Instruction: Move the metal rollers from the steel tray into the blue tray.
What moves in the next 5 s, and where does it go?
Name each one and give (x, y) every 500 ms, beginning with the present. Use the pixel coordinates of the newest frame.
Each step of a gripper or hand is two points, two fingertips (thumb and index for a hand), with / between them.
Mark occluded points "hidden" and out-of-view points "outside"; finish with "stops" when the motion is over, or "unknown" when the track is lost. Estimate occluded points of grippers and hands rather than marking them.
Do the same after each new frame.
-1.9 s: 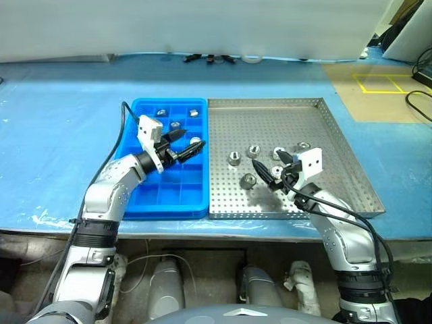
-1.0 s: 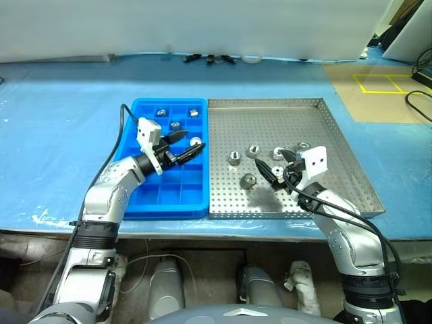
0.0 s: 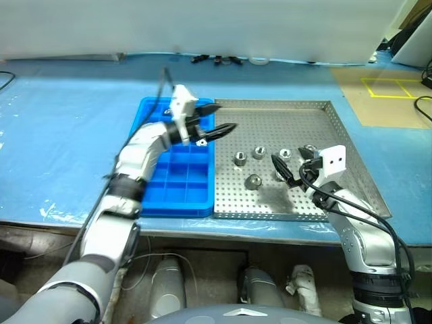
metal roller: (240, 159) (229, 159) (226, 158) (225, 155) (225, 151) (220, 141) (170, 138) (145, 141) (136, 149) (144, 151) (140, 154)
metal roller: (253, 182) (243, 180) (241, 180) (239, 180) (239, 180) (238, 180) (244, 182) (253, 182) (255, 182) (256, 182) (251, 181)
metal roller: (259, 153) (247, 151) (244, 150) (243, 150) (242, 150) (242, 150) (250, 152) hidden hidden hidden hidden
metal roller: (282, 174) (271, 170) (269, 170) (268, 169) (267, 169) (267, 169) hidden hidden hidden hidden hidden
metal roller: (284, 155) (272, 151) (269, 151) (268, 150) (267, 150) (267, 150) (275, 151) (286, 155) (288, 155) (289, 156) (282, 154)
metal roller: (309, 151) (295, 145) (292, 145) (291, 144) (290, 144) (290, 143) (301, 146) (311, 151) (313, 151) (314, 152) (307, 149)
left gripper: (221, 106)/(237, 125) (234, 133)/(247, 153) (227, 146)/(237, 162) (228, 147)/(234, 162) (231, 144)/(234, 158) (229, 135)/(230, 149) (176, 129)/(180, 144) (149, 133)/(158, 143) (138, 141)/(150, 149) (148, 127)/(164, 141) (182, 137)/(194, 156)
right gripper: (271, 155)/(298, 148) (283, 167)/(314, 166) (285, 168)/(317, 168) (279, 166)/(309, 164) (267, 164)/(295, 157) (257, 163)/(282, 152) (228, 167)/(246, 147) (210, 159)/(225, 137) (208, 158)/(223, 136) (214, 160)/(229, 139) (231, 164)/(250, 147)
human hand: outside outside outside outside outside (409, 208)/(425, 208) (426, 238)/(431, 240) outside outside outside outside

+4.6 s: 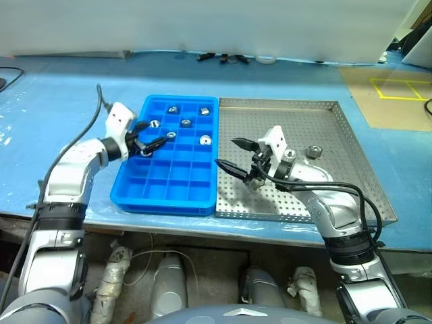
metal roller: (146, 151) (138, 155) (130, 159) (126, 160) (124, 161) (126, 160) (137, 156) (147, 152) (150, 151) (150, 151) hidden
metal roller: (256, 182) (249, 181) (243, 179) (240, 178) (238, 172) (215, 160) (164, 153) (136, 171) (133, 186) (138, 188) hidden
metal roller: hidden hidden (244, 148) (244, 148) (242, 148) (240, 148) hidden hidden (268, 153) (267, 152) (263, 151)
metal roller: hidden hidden (269, 168) (268, 168) (266, 168) (265, 167) hidden hidden hidden hidden (285, 175)
metal roller: (289, 156) (280, 153) (272, 150) (268, 149) (266, 149) (269, 150) (281, 153) (290, 155) (294, 157) (294, 157) hidden
metal roller: (314, 152) (305, 148) (296, 145) (291, 143) (289, 142) (292, 143) (304, 148) (315, 152) (319, 154) (317, 153) (313, 151)
left gripper: (151, 123)/(168, 138) (190, 141)/(201, 160) (230, 159)/(234, 182) (246, 169)/(248, 188) (244, 166)/(246, 180) (221, 154)/(225, 166) (170, 145)/(176, 157) (140, 164)/(150, 173) (132, 171)/(145, 183) (153, 149)/(170, 164) (213, 114)/(227, 128)
right gripper: (215, 160)/(231, 140) (234, 165)/(255, 149) (254, 170)/(280, 158) (261, 172)/(290, 162) (256, 172)/(283, 161) (240, 170)/(263, 154) (217, 162)/(234, 142) (203, 168)/(216, 144) (198, 168)/(210, 144) (210, 161)/(224, 139) (235, 143)/(256, 128)

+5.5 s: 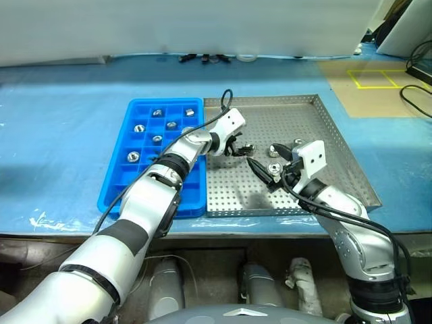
metal roller: (133, 157) (128, 159) (126, 161) (125, 161) (131, 158) (136, 155) (138, 155) (136, 155) (136, 155) (137, 155) hidden
metal roller: hidden (121, 198) (120, 200) (120, 200) (124, 197) (129, 194) (131, 192) (128, 194) (128, 194) (129, 193) hidden
metal roller: (249, 150) (246, 150) (244, 151) (237, 151) (206, 148) (175, 145) (156, 153) (153, 161) (149, 165) (154, 170) (154, 172)
left gripper: (242, 135)/(253, 149) (247, 143)/(257, 156) (246, 144)/(254, 156) (239, 145)/(247, 155) (208, 142)/(216, 152) (177, 139)/(186, 150) (157, 146)/(167, 157) (155, 155)/(162, 165) (152, 158)/(159, 169) (161, 141)/(170, 158) (184, 129)/(194, 147)
right gripper: (246, 157)/(272, 144) (250, 164)/(277, 153) (251, 163)/(278, 153) (248, 163)/(275, 152) (236, 161)/(261, 147) (224, 158)/(246, 142) (217, 156)/(236, 138) (217, 173)/(233, 153) (217, 177)/(232, 155) (219, 175)/(234, 154) (235, 168)/(251, 152)

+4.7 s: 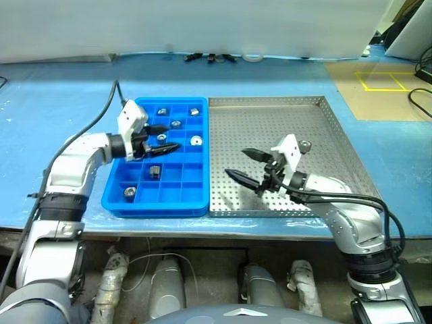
metal roller: hidden hidden (275, 167) (272, 164) (248, 153) (217, 147) (208, 158) (198, 169) (197, 171) (193, 171) (192, 172)
metal roller: hidden hidden (273, 151) (273, 150) (272, 149) (275, 150) (279, 151) (282, 152) hidden (277, 151) (277, 150)
left gripper: (170, 128)/(181, 145) (193, 131)/(202, 149) (216, 134)/(223, 153) (218, 131)/(226, 151) (193, 123)/(202, 142) (164, 122)/(176, 138) (156, 126)/(169, 141) (149, 130)/(163, 144) (174, 127)/(186, 143) (215, 128)/(225, 145) (224, 130)/(233, 148)
right gripper: (225, 169)/(242, 151) (241, 167)/(258, 154) (257, 164)/(274, 157) (261, 161)/(275, 156) (236, 152)/(248, 145) (205, 147)/(214, 137) (195, 155)/(205, 143) (186, 164)/(196, 150) (223, 136)/(236, 126) (253, 136)/(270, 129) (263, 148)/(276, 143)

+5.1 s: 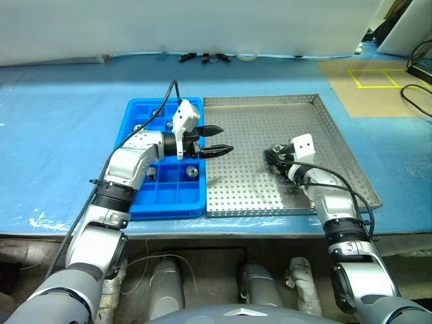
metal roller: hidden (130, 158) (137, 154) (144, 151) (145, 151) (145, 151) hidden hidden hidden (142, 153) (143, 152)
metal roller: hidden (124, 196) (130, 192) (135, 189) (136, 189) (135, 189) hidden hidden hidden (134, 191) hidden
metal roller: (151, 173) (149, 173) (155, 171) (161, 169) (162, 169) (161, 169) hidden (148, 174) (152, 172) (157, 170) (160, 169)
metal roller: (192, 172) (190, 173) (196, 172) (201, 171) (201, 171) (201, 170) (194, 171) (189, 172) (194, 171) (198, 171) hidden
metal roller: (277, 150) (251, 138) (208, 131) (178, 139) (179, 151) (183, 155) (174, 157) (169, 158) (174, 157) (178, 156) (181, 155)
metal roller: hidden (296, 144) (305, 148) (312, 150) (313, 151) (313, 151) hidden (286, 145) (253, 152) (219, 159) (194, 169)
left gripper: (224, 130)/(234, 148) (193, 126)/(204, 144) (156, 138)/(169, 153) (139, 147)/(154, 161) (146, 146)/(162, 160) (178, 134)/(192, 150) (218, 124)/(230, 141) (226, 128)/(237, 145) (193, 141)/(206, 157) (160, 154)/(175, 169) (146, 161)/(161, 177)
right gripper: (265, 150)/(277, 145) (238, 139)/(252, 132) (196, 135)/(208, 124) (167, 146)/(178, 133) (170, 147)/(184, 131) (215, 131)/(235, 116) (263, 129)/(282, 123) (267, 141)/(281, 138) (235, 153)/(245, 146) (203, 165)/(209, 154) (179, 178)/(184, 165)
human hand: outside outside outside outside outside outside outside outside outside (321, 97)/(318, 101) (254, 119)/(249, 121)

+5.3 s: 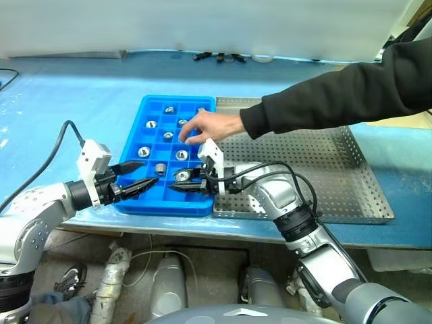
metal roller: (144, 152) (144, 152) (146, 151) (143, 153) hidden hidden hidden (131, 158) (142, 153) (147, 151) (147, 151)
metal roller: hidden hidden hidden (134, 190) (127, 194) (126, 195) (126, 195) (125, 195) (134, 190) (138, 188) (138, 187)
metal roller: (161, 169) (161, 169) (163, 168) (159, 169) (152, 172) (150, 173) (150, 173) (149, 173) (159, 170) (163, 168) (163, 167)
metal roller: hidden hidden hidden (199, 170) (192, 171) (191, 171) (191, 171) (190, 172) (200, 171) (203, 170) (204, 170)
metal roller: (182, 155) (182, 155) (238, 139) hidden (277, 163) (274, 161) (274, 161) (230, 130) (186, 137) (182, 145) (184, 154)
metal roller: (182, 176) (167, 184) (180, 192) (177, 192) (171, 194) (169, 195) (169, 195) (169, 196) (178, 193) (180, 192) (181, 191)
left gripper: (144, 163)/(159, 179) (153, 158)/(167, 173) (157, 157)/(170, 173) (174, 133)/(186, 149) (207, 127)/(217, 144) (206, 129)/(214, 146) (202, 130)/(211, 147) (174, 130)/(185, 145) (139, 148)/(153, 163) (140, 146)/(156, 161) (149, 142)/(164, 157)
right gripper: (168, 186)/(173, 173) (153, 196)/(164, 178) (161, 192)/(169, 171) (205, 152)/(218, 139) (252, 148)/(270, 142) (258, 155)/(275, 151) (261, 157)/(274, 154) (217, 130)/(230, 123) (174, 140)/(183, 129) (169, 147)/(181, 136) (168, 148)/(182, 132)
human hand: (186, 142)/(181, 140) (184, 155)/(177, 153) (236, 134)/(232, 131) (319, 151)/(303, 146) outside outside outside outside outside outside outside

